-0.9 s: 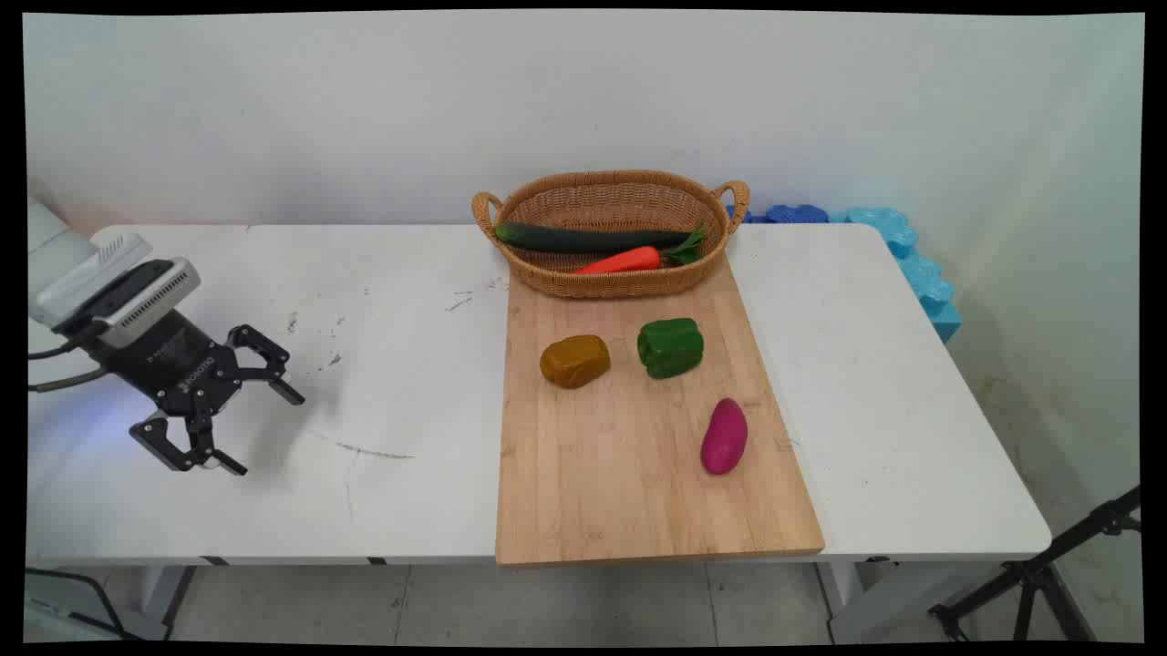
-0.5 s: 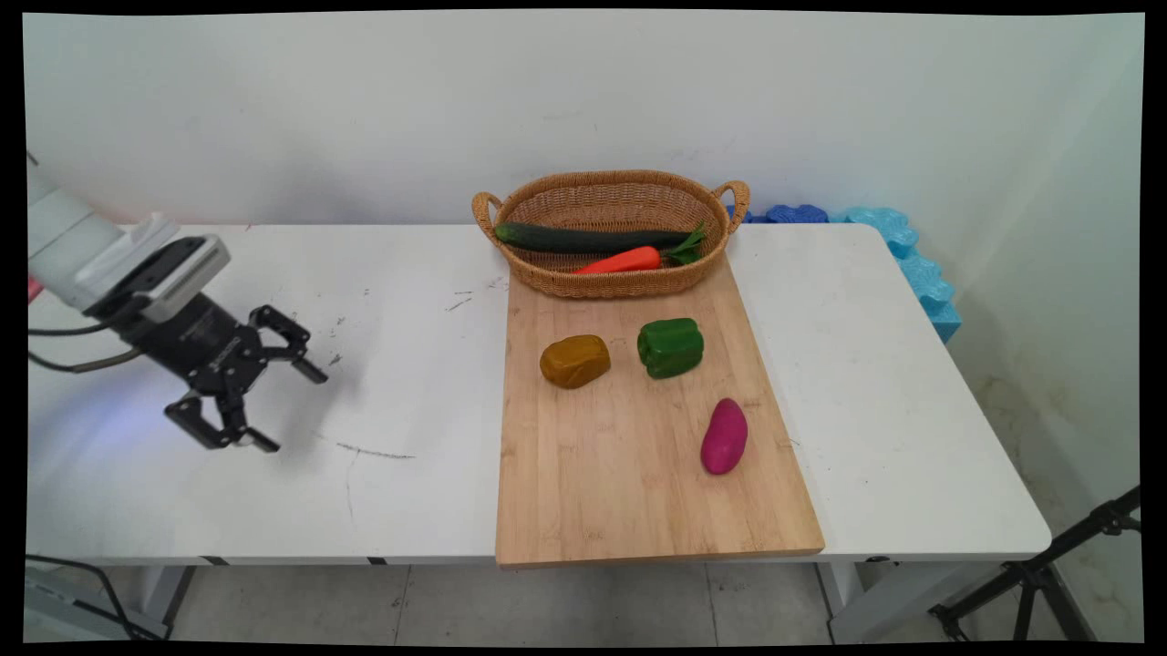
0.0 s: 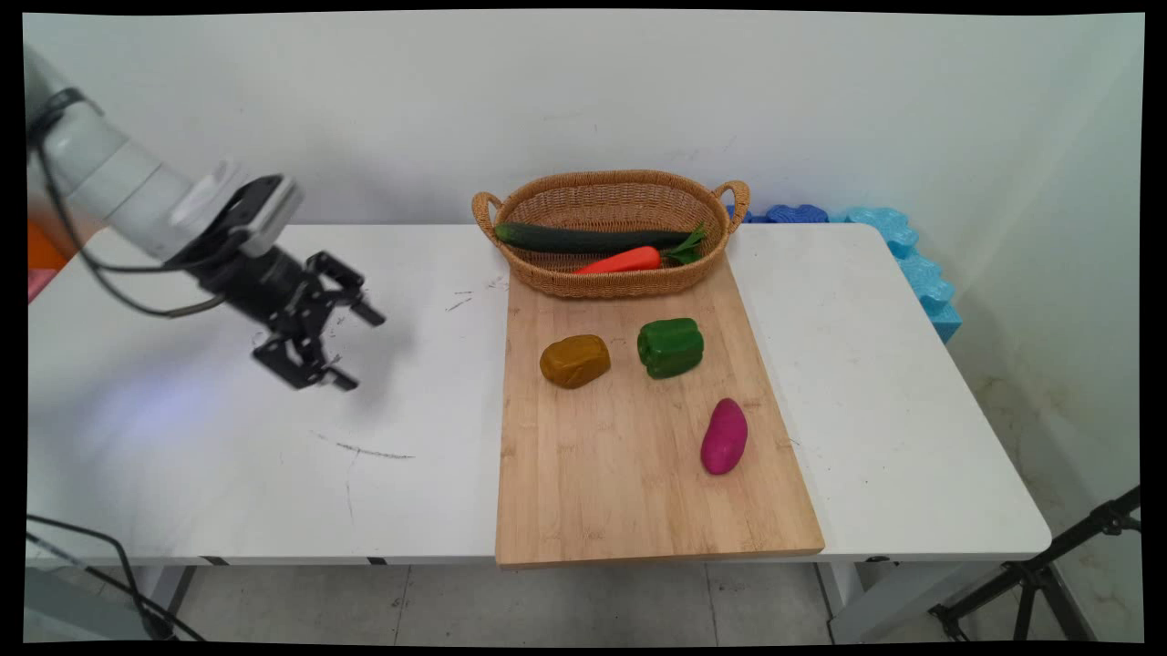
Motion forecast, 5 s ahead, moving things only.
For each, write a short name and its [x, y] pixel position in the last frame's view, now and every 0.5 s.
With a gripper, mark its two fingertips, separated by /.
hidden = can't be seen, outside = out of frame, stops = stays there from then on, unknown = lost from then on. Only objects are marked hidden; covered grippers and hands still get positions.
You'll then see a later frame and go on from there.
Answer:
dark green cucumber: [593, 241] [593, 241] [593, 241] [593, 241] [593, 241] [593, 241] [593, 241] [593, 240] [592, 238] [590, 231] [585, 211]
black robot gripper: [356, 386]/[383, 323] [434, 321]/[445, 261] [502, 272]/[499, 217] [535, 243]/[534, 195] [562, 238]/[557, 195] [568, 246]/[564, 208] [573, 252]/[570, 219] [574, 251]/[572, 227] [573, 247]/[573, 229] [570, 241]/[570, 222] [563, 222]/[563, 204]

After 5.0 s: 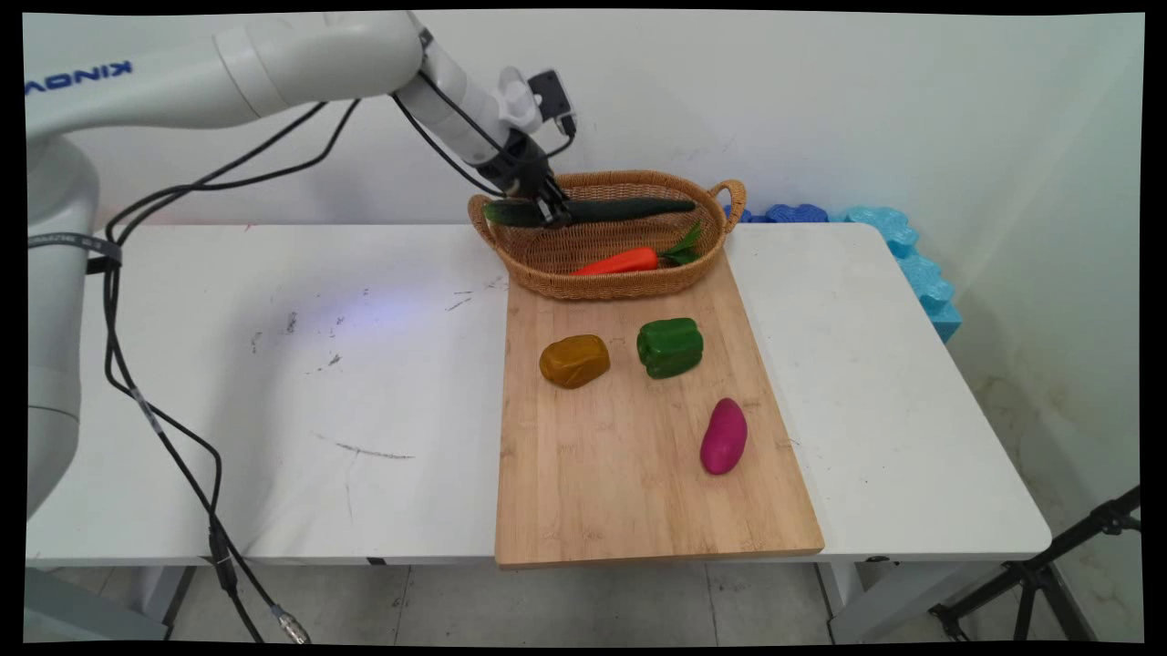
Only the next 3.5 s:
dark green cucumber: [585, 211] [576, 188] [569, 186] [567, 220] [575, 289] [599, 347] [626, 402] [653, 457]
black robot gripper: [563, 222]/[563, 204] [552, 199]/[552, 180] [542, 197]/[543, 179] [531, 231]/[538, 209] [535, 300]/[544, 275] [558, 356]/[567, 330] [583, 410]/[593, 383] [607, 463]/[618, 436]

